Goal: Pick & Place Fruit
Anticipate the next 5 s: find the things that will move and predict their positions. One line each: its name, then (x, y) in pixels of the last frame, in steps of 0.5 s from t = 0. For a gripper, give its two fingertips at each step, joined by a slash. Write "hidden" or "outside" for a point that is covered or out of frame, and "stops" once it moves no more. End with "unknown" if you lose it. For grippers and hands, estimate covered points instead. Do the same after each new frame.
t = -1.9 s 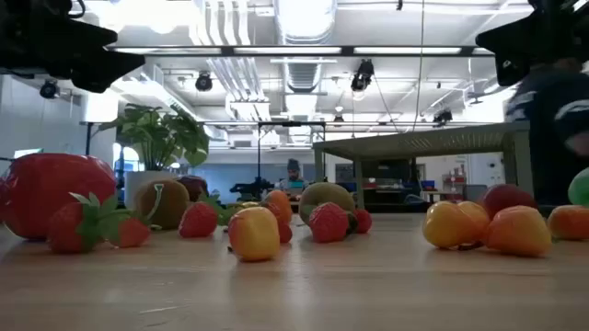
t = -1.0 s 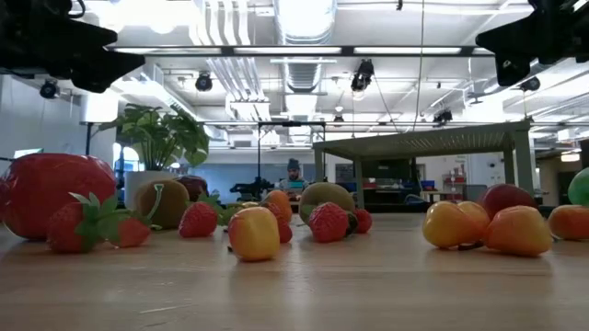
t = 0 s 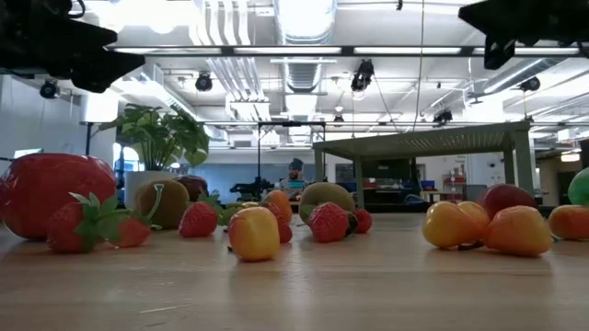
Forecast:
robot's left gripper: (145, 65)/(117, 45) (145, 65)/(117, 45) (144, 75)/(125, 28) (139, 67)/(109, 15) (137, 22)/outside (74, 90)/(43, 53) outside outside outside outside outside
robot's right gripper: (459, 14)/(459, 14) (444, 47)/(444, 47) (436, 74)/(435, 75) (429, 93)/(429, 93) (431, 108)/(431, 108) (431, 111)/(431, 111) (432, 116)/(432, 116) (432, 124)/(432, 124) stops

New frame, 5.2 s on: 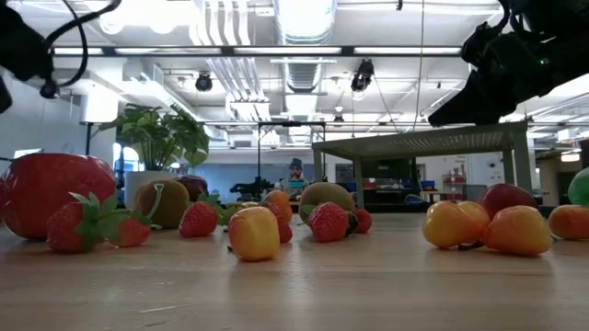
red colander with grey rim: hidden (2, 64) (106, 17) (137, 15) (167, 14) (196, 11) (218, 13) (228, 20) (232, 22) (236, 22) (239, 22)
robot's left gripper: outside outside (51, 18)/(52, 11) (111, 22)/(113, 16) (114, 18)/(116, 12) (119, 21)/(122, 15) (141, 26)/(144, 21) (159, 40)/(162, 35) (160, 35)/(162, 30) (161, 39)/(165, 31) (154, 34)/(160, 21)
robot's right gripper: (430, 121)/(430, 121) (430, 116)/(430, 116) (431, 65)/(430, 65) outside (401, 40)/(400, 40) (408, 40)/(403, 30) (402, 20)/outside outside outside outside outside

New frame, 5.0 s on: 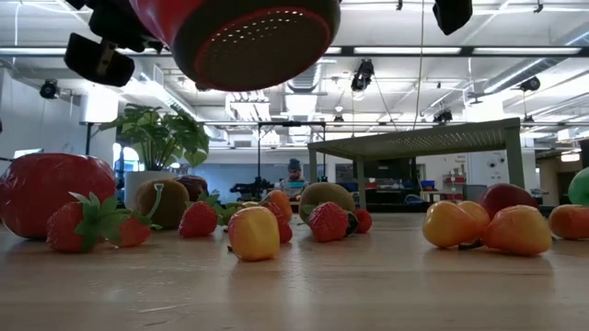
red colander with grey rim: (239, 22) (302, 21) (357, 29) (379, 72) (379, 98) (368, 108) (366, 112) stops
robot's left gripper: (154, 34)/(160, 21) (146, 49)/outside (180, 74)/(188, 29) (206, 81)/(216, 51) (206, 82)/(215, 54) (205, 82)/(214, 53) stops
robot's right gripper: outside (368, 10)/(367, 10) (429, 11)/(429, 11) (442, 61)/(442, 61) (431, 77)/(431, 77) (419, 91)/(419, 91) (415, 105)/(414, 94) (431, 93)/(426, 75) (462, 53)/(451, 46) (557, 56)/(536, 64) outside

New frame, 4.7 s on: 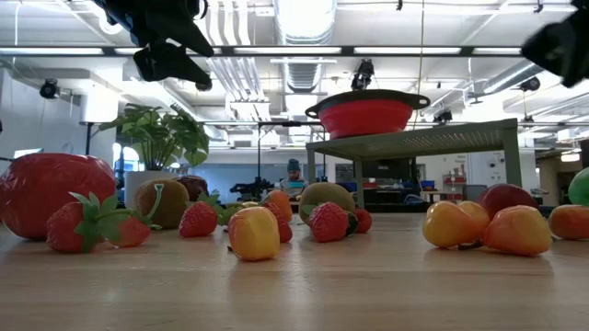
grey perforated metal rack: (413, 162) (413, 162) (413, 162) (413, 162) (414, 162) (416, 163) (420, 164) (433, 168) (438, 169) stops
robot's right gripper: outside/(578, 83) outside outside outside (519, 114)/(516, 115) (496, 131)/(496, 131) (507, 144)/(507, 144) (500, 151)/(500, 151) (499, 145)/(499, 145) (510, 162)/(510, 162) (499, 177)/(499, 177)

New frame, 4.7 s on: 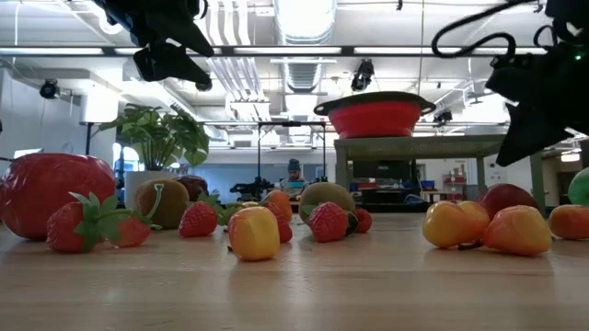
small red berry: hidden hidden hidden hidden hidden hidden hidden hidden (383, 45) (370, 55) (358, 85)
robot's right gripper: (501, 164)/(501, 164) (508, 189)/(508, 189) (505, 191)/(512, 189) (501, 212)/(523, 207) (495, 217)/(513, 213) (492, 218)/(504, 216) (489, 218)/(497, 216) (450, 166)/(456, 166) (393, 55)/(396, 61) (367, 50)/(372, 54) (357, 87)/(362, 88)

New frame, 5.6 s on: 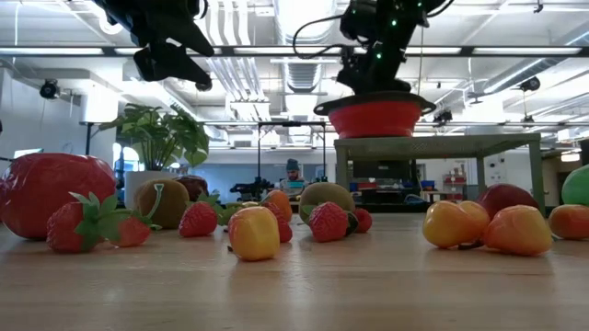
large green fruit: (584, 192) (584, 192) (584, 192) (584, 192) (584, 192) (584, 192) (584, 192) (566, 193) (549, 194) (527, 192) (467, 188)
robot's right gripper: (360, 124)/(365, 124) (362, 130)/(368, 130) (362, 120)/(373, 119) (401, 78)/(408, 79) (486, 66)/(488, 69) outside outside outside (540, 133)/(540, 133) (573, 181)/(573, 181) (523, 146)/(523, 146)

